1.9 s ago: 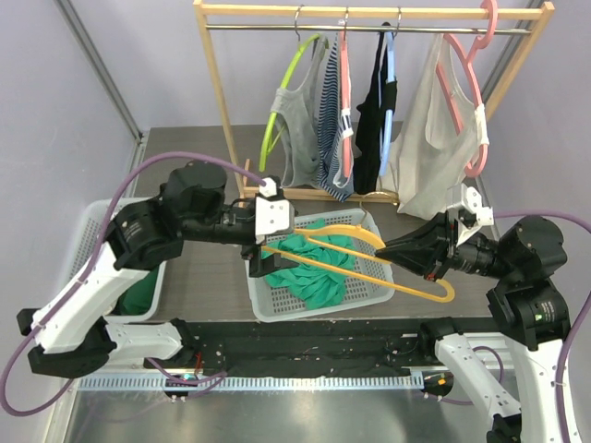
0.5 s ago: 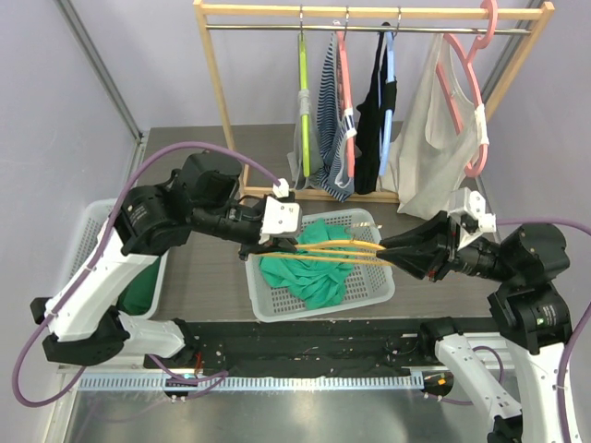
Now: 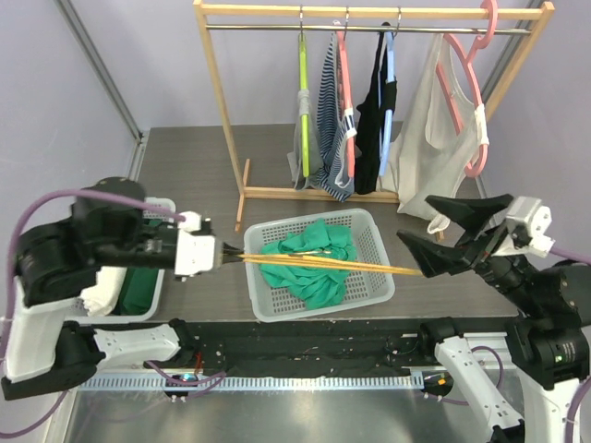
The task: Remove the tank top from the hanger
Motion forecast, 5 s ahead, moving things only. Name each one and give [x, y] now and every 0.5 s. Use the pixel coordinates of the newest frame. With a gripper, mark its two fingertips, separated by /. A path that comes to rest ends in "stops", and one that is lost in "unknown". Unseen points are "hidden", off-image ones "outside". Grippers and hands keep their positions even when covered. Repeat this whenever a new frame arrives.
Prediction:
yellow hanger: [319, 262] [250, 240] [236, 206] [243, 166] [251, 126] [254, 92] [252, 88] [249, 86] [244, 94] stops
robot's left gripper: [246, 256]/[246, 257] [202, 256]/[203, 257] [193, 234]/[194, 235] [216, 171]/[218, 172] [242, 127]/[243, 128] [236, 108]/[238, 108] [236, 96]/[237, 97] [238, 96]/[240, 97] [234, 104]/[235, 104] [223, 104]/[248, 106] [210, 76]/[247, 86]
robot's right gripper: [400, 227]/[427, 194] [444, 193]/[481, 172] [442, 190]/[479, 171] [445, 191]/[482, 174] [447, 194]/[483, 178] [440, 195]/[475, 179] [442, 201]/[478, 184] [444, 203]/[479, 187] [444, 203]/[479, 187] [444, 203]/[479, 187] [438, 196]/[473, 181]

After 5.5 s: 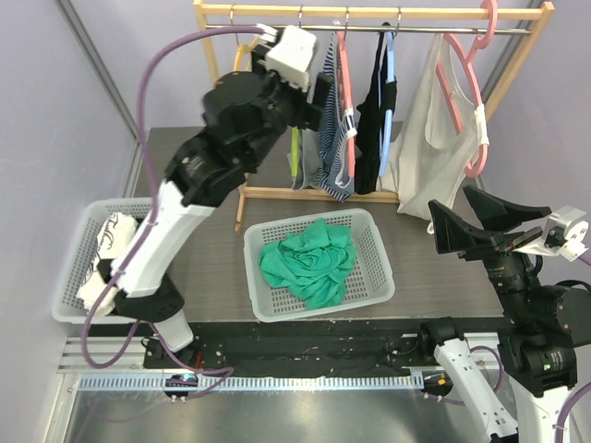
lime green hanger: [298, 97] [297, 97] [297, 97] [297, 97] [294, 93] [288, 97] [278, 109] [271, 78] [269, 57] [303, 66] [311, 102]
grey tank top: [305, 131] [305, 131] [305, 131] [305, 129] [308, 120] [305, 119] [299, 125] [299, 102] [297, 100] [314, 140] [318, 171]
striped tank top with pink hanger: [336, 122] [336, 122] [336, 122] [336, 122] [336, 122] [336, 122] [340, 121] [349, 118] stops
robot's left gripper: [291, 71]/[327, 87] [294, 70]/[330, 82] [290, 79]/[325, 90] [294, 87]/[300, 89] [291, 77]/[297, 79] [284, 72]/[290, 74] [270, 110]/[276, 113] [244, 61]/[251, 66] [201, 32]/[209, 41] [208, 64]/[215, 74] [252, 71]/[257, 80]
robot's right gripper: [433, 197]/[466, 183] [435, 205]/[468, 191] [434, 206]/[467, 192] [433, 206]/[466, 193] [433, 207]/[466, 193] [433, 207]/[467, 193] [434, 207]/[467, 193] [437, 207]/[471, 193] [431, 204]/[463, 191] [426, 202]/[458, 189] [420, 201]/[451, 188]

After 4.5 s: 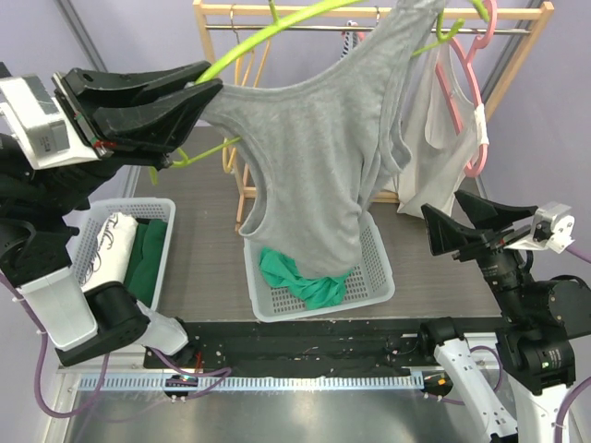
lime green hanger: [309, 69] [311, 105] [314, 141] [316, 177] [316, 180] [315, 181] [314, 183] [316, 186] [325, 191] [328, 184] [327, 170]
grey tank top: [316, 148] [318, 174] [321, 200] [323, 226] [323, 229] [324, 229] [331, 228] [339, 227] [337, 232] [334, 231] [330, 226]
robot's left gripper: [211, 67]/[217, 77] [254, 71]/[259, 81] [288, 141]/[290, 149] [298, 160]/[300, 167] [301, 159]/[302, 166] [300, 160]/[302, 168] [299, 163]/[301, 170] [306, 166]/[307, 173] [315, 169]/[316, 176] [319, 150]/[321, 157] [310, 145]/[312, 153]
robot's right gripper: [426, 201]/[457, 188] [420, 201]/[451, 188] [430, 204]/[462, 189] [422, 200]/[447, 188] [391, 196]/[402, 189] [391, 184]/[396, 181] [419, 178]/[419, 178] [436, 188]/[436, 188] [426, 217]/[426, 217] [416, 217]/[417, 217] [419, 213]/[419, 213]

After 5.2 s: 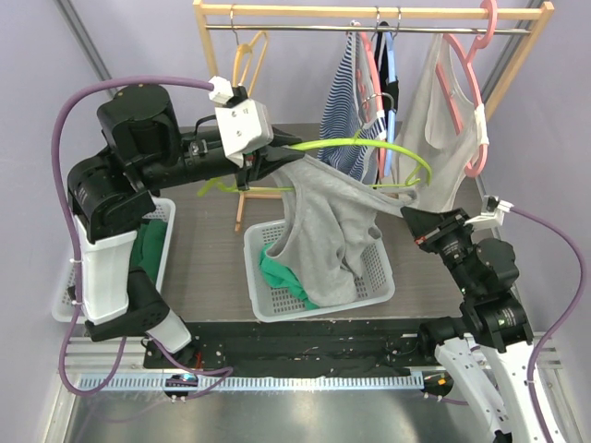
lime green hanger: [319, 164] [324, 158] [331, 142] [335, 180] [331, 208] [333, 208] [343, 206] [361, 183] [366, 182] [371, 182] [371, 182]
grey tank top: [326, 227] [316, 228] [304, 235] [307, 250] [306, 258] [305, 258] [307, 252] [315, 235] [319, 232] [323, 229] [323, 229]
robot's left gripper: [299, 141]/[301, 149] [300, 132]/[302, 140] [301, 124]/[303, 132] [323, 165]/[324, 173] [318, 186]/[317, 193] [314, 187]/[313, 195] [317, 154]/[311, 213] [308, 147]/[311, 181] [318, 165]/[325, 184] [317, 137]/[326, 150] [323, 137]/[335, 153]
robot's right gripper: [407, 210]/[407, 210] [395, 213]/[406, 218] [407, 212]/[430, 197] [398, 207]/[425, 174] [385, 223]/[402, 188] [383, 227]/[392, 205] [387, 218]/[389, 213] [413, 190]/[417, 186] stops

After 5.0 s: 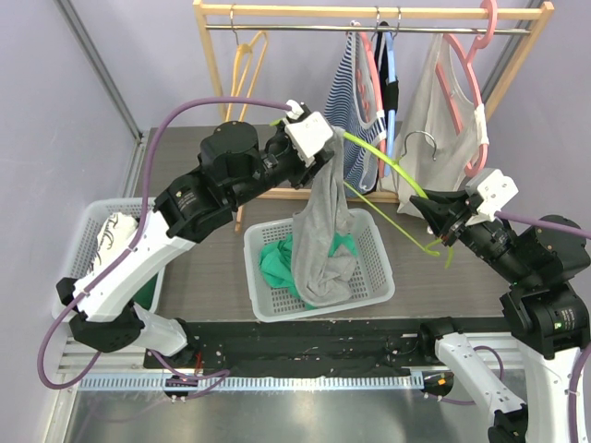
lime green hanger: [371, 182] [370, 183] [384, 190] [421, 205] [449, 186] [407, 193] [369, 204] [355, 230] stops
grey tank top: [323, 229] [323, 231] [317, 211] [314, 225] [313, 243] [320, 251] [325, 258] stops
robot's left gripper: [323, 137]/[335, 153] [330, 143]/[330, 143] [308, 111]/[309, 112] [300, 105]/[300, 105] [320, 164]/[321, 166] [314, 211]/[316, 246] [291, 149]/[300, 210] [300, 180]/[302, 222] [298, 190]/[299, 219] [310, 193]/[309, 232] [316, 203]/[316, 209]
robot's right gripper: [414, 193]/[418, 189] [414, 194]/[418, 190] [424, 206]/[429, 202] [467, 244]/[473, 240] [493, 224]/[500, 221] [449, 200]/[454, 197] [402, 213]/[406, 210] [387, 230]/[389, 226] [396, 226]/[398, 221] [400, 221]/[403, 216] [400, 217]/[403, 212]

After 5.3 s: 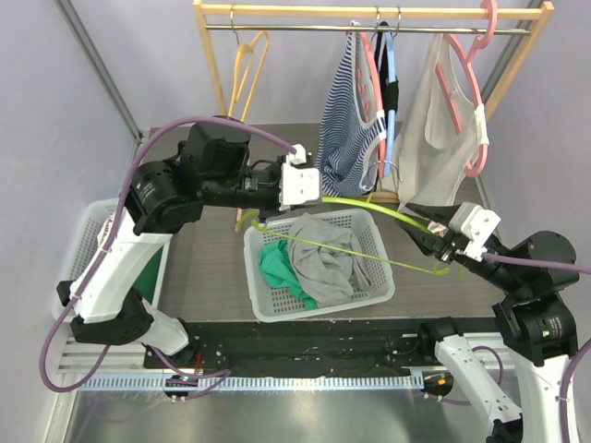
lime green hanger: [355, 230] [316, 203] [253, 165] [263, 137] [262, 110] [255, 96] [271, 113] [278, 95] [280, 81] [277, 82] [277, 93]
robot's left gripper: [316, 200]/[316, 206] [288, 173]/[289, 177] [201, 145]/[203, 149] [218, 120]/[220, 123] [228, 91]/[229, 94] [229, 97]/[231, 100] [257, 104]/[258, 106] [271, 87]/[272, 89] [268, 66]/[269, 69] [267, 62]/[268, 64] [265, 75]/[265, 77]
robot's right gripper: [397, 216]/[407, 202] [400, 223]/[435, 186] [419, 216]/[464, 182] [413, 214]/[455, 180] [409, 215]/[449, 181] [408, 216]/[448, 182] [407, 217]/[446, 184] [407, 219]/[446, 186] [408, 222]/[446, 187] [406, 221]/[443, 186] [405, 219]/[442, 184]

